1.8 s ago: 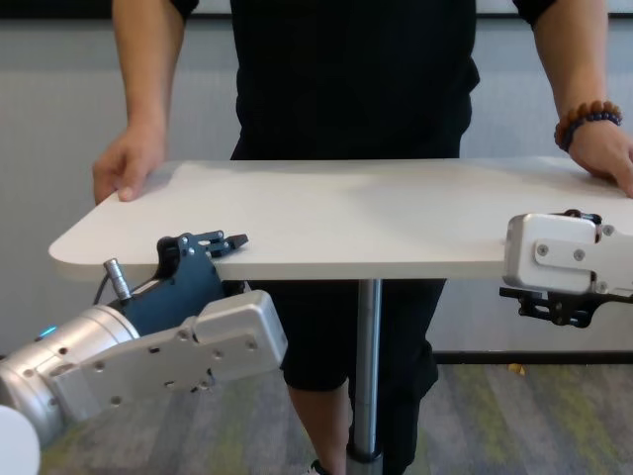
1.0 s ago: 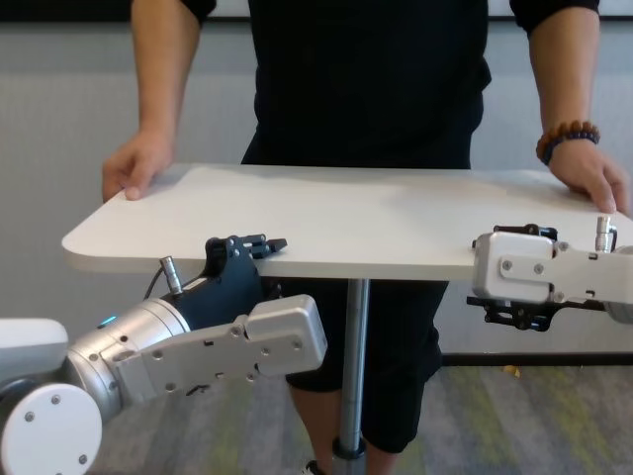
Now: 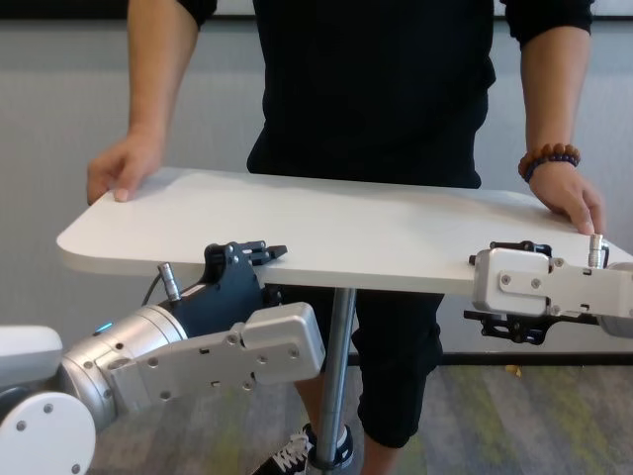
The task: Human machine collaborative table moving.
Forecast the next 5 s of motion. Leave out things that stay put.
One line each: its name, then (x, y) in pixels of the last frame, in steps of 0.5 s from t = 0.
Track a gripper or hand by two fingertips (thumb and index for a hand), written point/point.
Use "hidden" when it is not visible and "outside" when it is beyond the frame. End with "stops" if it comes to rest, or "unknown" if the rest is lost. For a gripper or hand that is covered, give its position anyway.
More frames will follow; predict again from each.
white pedestal table: (350, 239) (349, 237) (352, 236) (354, 239) (357, 246) (352, 251) (342, 252) (337, 251) stops
left gripper: (286, 250)/(286, 283) (284, 248)/(284, 281) (284, 245)/(284, 279) (279, 251)/(280, 284) (264, 271)/(267, 302) (260, 282)/(264, 311) (262, 285)/(267, 314) stops
right gripper: (470, 259)/(465, 315) (469, 260)/(464, 315) (474, 260)/(470, 312) (477, 265)/(475, 314) (479, 276)/(479, 324) (479, 279)/(479, 328) (477, 277)/(478, 326) stops
hand on the left: (121, 197)/(94, 205) (121, 190)/(93, 198) (125, 188)/(97, 197) (130, 192)/(104, 200) (138, 205)/(114, 211) (135, 214)/(112, 219) (126, 220)/(103, 226) stops
hand on the right: (587, 231)/(601, 234) (585, 232)/(600, 235) (588, 232)/(604, 234) (591, 233)/(609, 235) (596, 235)/(615, 240) (589, 233)/(608, 238) (575, 228)/(595, 234) (569, 227)/(589, 233) stops

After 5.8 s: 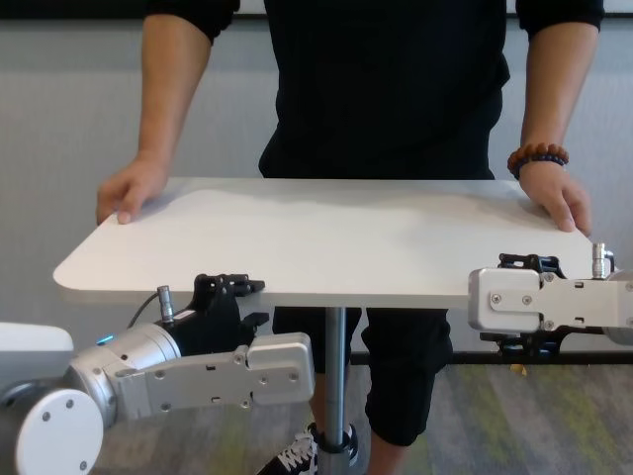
left gripper: (264, 285)/(268, 317) (265, 283)/(271, 337) (262, 273)/(273, 353) (266, 272)/(274, 354) (261, 271)/(268, 354) (238, 273)/(246, 356) (171, 248)/(200, 342) (123, 254)/(167, 357) (101, 189)/(162, 298) (86, 76)/(162, 190) (76, 1)/(168, 123)
right gripper: (477, 272)/(479, 333) (484, 263)/(483, 345) (484, 263)/(483, 345) (481, 264)/(481, 347) (473, 266)/(472, 351) (456, 274)/(456, 366) (415, 240)/(399, 336) (350, 178)/(312, 276) (326, 125)/(266, 220) (334, 49)/(252, 125) (344, 0)/(250, 74)
hand on the left: (124, 219)/(101, 225) (125, 218)/(102, 224) (127, 216)/(104, 222) (124, 216)/(101, 222) (122, 217)/(99, 223) (123, 219)/(97, 223) (121, 220)/(96, 224) (121, 221)/(96, 225) (135, 202)/(109, 215) (168, 191)/(146, 203) (182, 184)/(164, 194)
hand on the right: (568, 228)/(589, 235) (569, 228)/(589, 235) (569, 228)/(590, 235) (564, 225)/(585, 231) (559, 223)/(581, 229) (555, 222)/(579, 227) (553, 223)/(577, 228) (552, 224)/(577, 229) (525, 201)/(548, 207) (465, 186)/(482, 196) (425, 178)/(438, 192)

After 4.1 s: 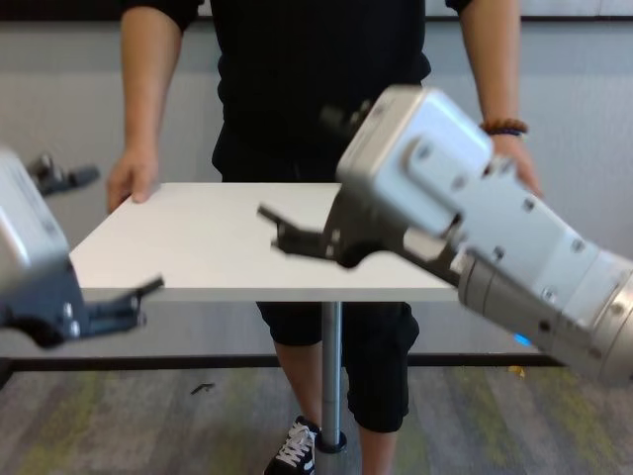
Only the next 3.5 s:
left gripper: (98, 172)/(162, 282) (83, 51)/(162, 168) (75, 1)/(170, 124) (87, 61)/(168, 179) (105, 90)/(177, 207) (113, 88)/(183, 208) (109, 90)/(180, 208) (108, 90)/(179, 208)
right gripper: (323, 115)/(259, 209) (336, 33)/(251, 104) (345, 0)/(252, 80) (347, 37)/(261, 131) (365, 70)/(284, 167) (370, 74)/(290, 172) stops
hand on the left: (139, 198)/(112, 212) (175, 189)/(155, 200) (179, 183)/(159, 193) (190, 184)/(172, 195) (179, 185)/(159, 195) (184, 186)/(164, 196) (189, 185)/(170, 196) (195, 185)/(174, 196)
hand on the right: (518, 196)/(541, 202) (452, 183)/(468, 195) outside outside outside outside outside outside

